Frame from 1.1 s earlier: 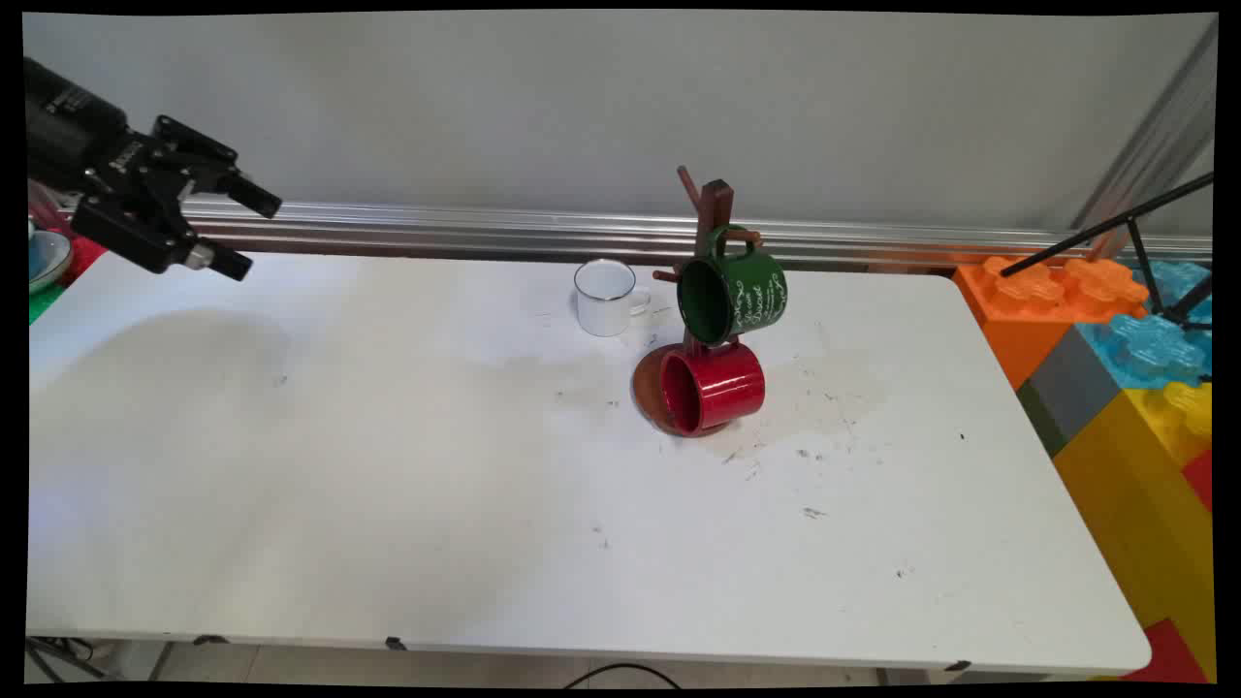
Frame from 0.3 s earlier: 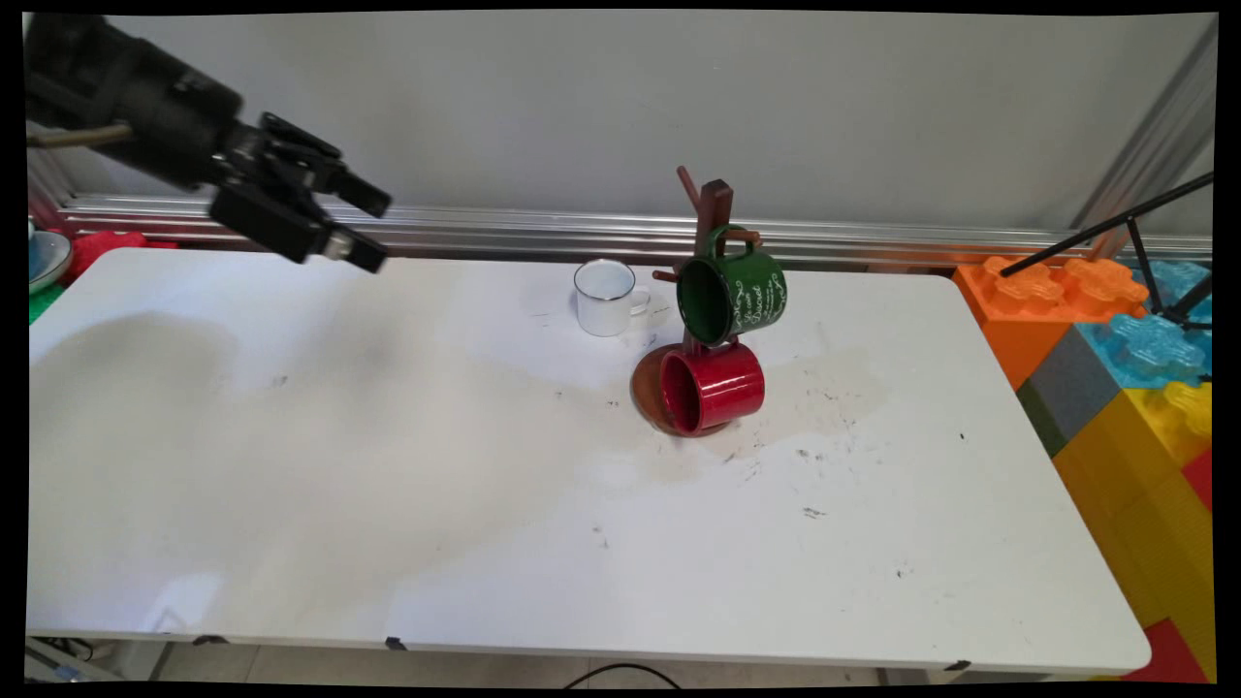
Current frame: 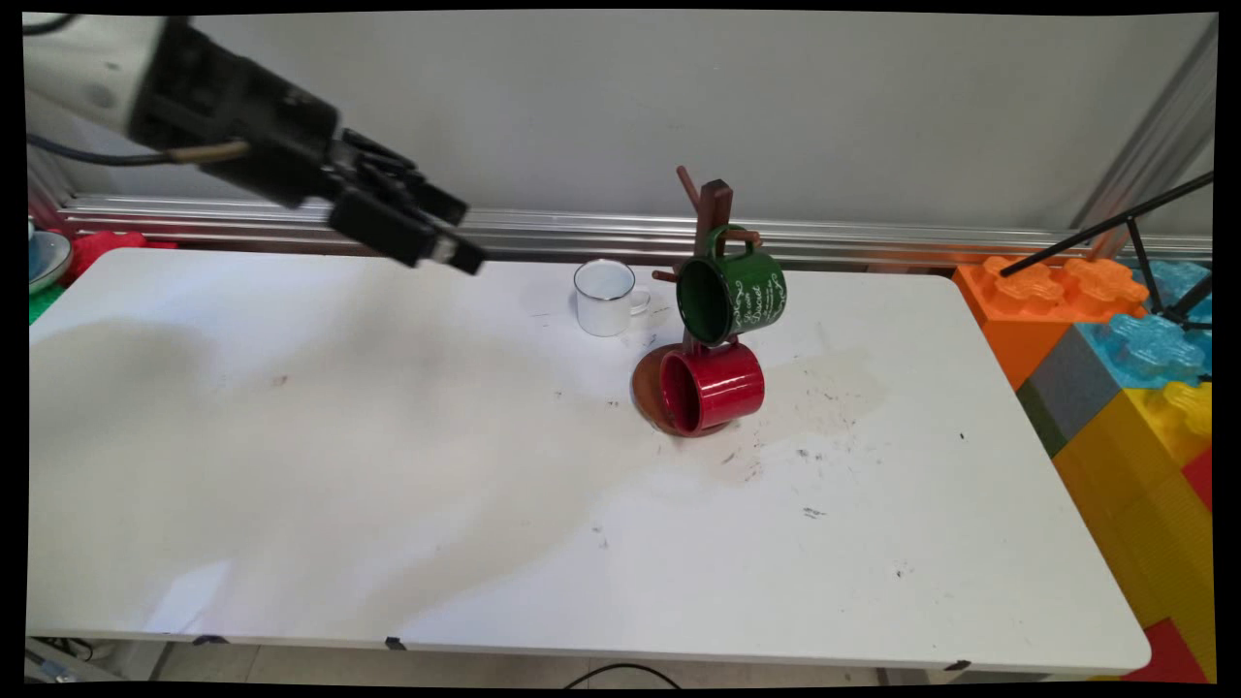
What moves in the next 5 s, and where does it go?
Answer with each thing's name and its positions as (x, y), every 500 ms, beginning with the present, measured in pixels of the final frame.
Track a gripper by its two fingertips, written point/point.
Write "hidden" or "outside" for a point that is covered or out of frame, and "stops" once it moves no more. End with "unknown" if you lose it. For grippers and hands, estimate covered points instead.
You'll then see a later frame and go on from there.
green mug with white lettering: (733, 295) (733, 295) (733, 295) (733, 295) (733, 295) (733, 295) (733, 294) (738, 293) (749, 289) (763, 289) (766, 301)
black robot gripper: (479, 262)/(463, 213) (598, 284)/(558, 240) (676, 302)/(627, 262) (728, 315)/(677, 276) (769, 325)/(715, 285) (780, 327)/(733, 291) (768, 314)/(753, 302) (773, 312)/(761, 302) (786, 309)/(774, 299) (802, 310)/(790, 300) (804, 325)/(793, 316)

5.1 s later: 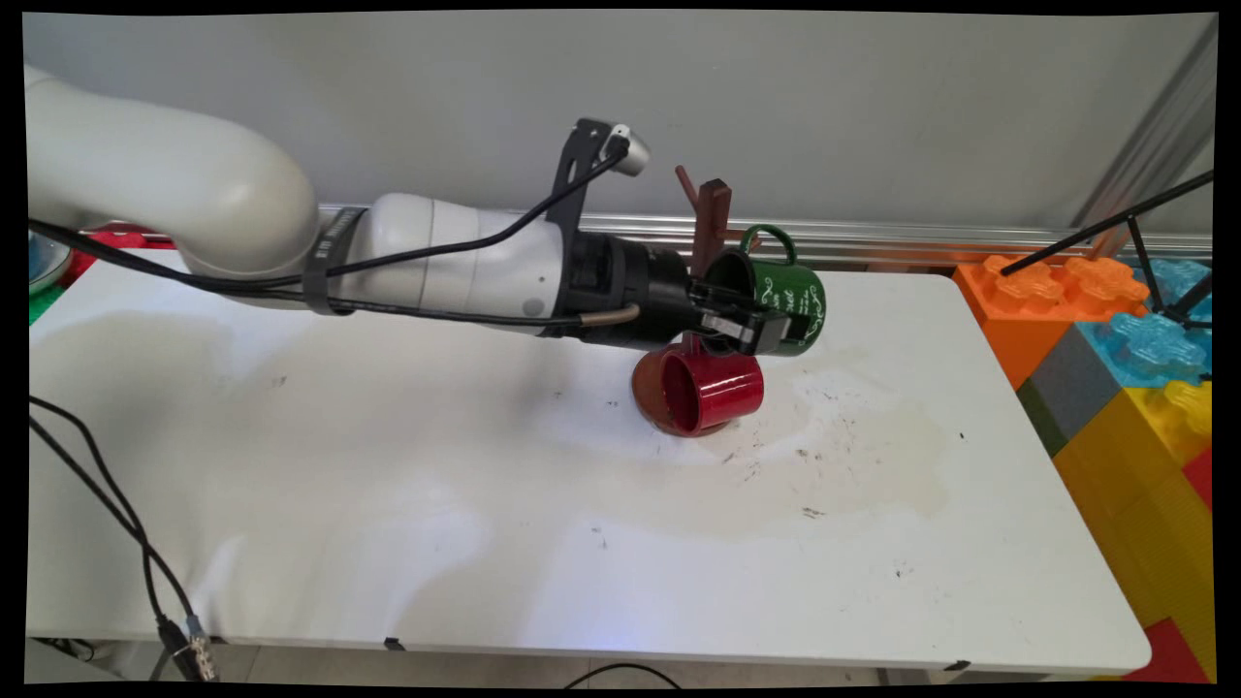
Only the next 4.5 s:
green mug with white lettering: (766, 302) (742, 310) (705, 312) (655, 308) (598, 309) (559, 314) (536, 322) (532, 335) (533, 345) (535, 355)
black robot gripper: (805, 328)/(793, 318) (776, 340)/(765, 329) (734, 347)/(725, 335) (676, 346)/(670, 335) (611, 349)/(610, 337) (566, 354)/(566, 343) (538, 362)/(540, 351) (534, 371)/(536, 361) (535, 378)/(537, 369) (534, 388)/(536, 378)

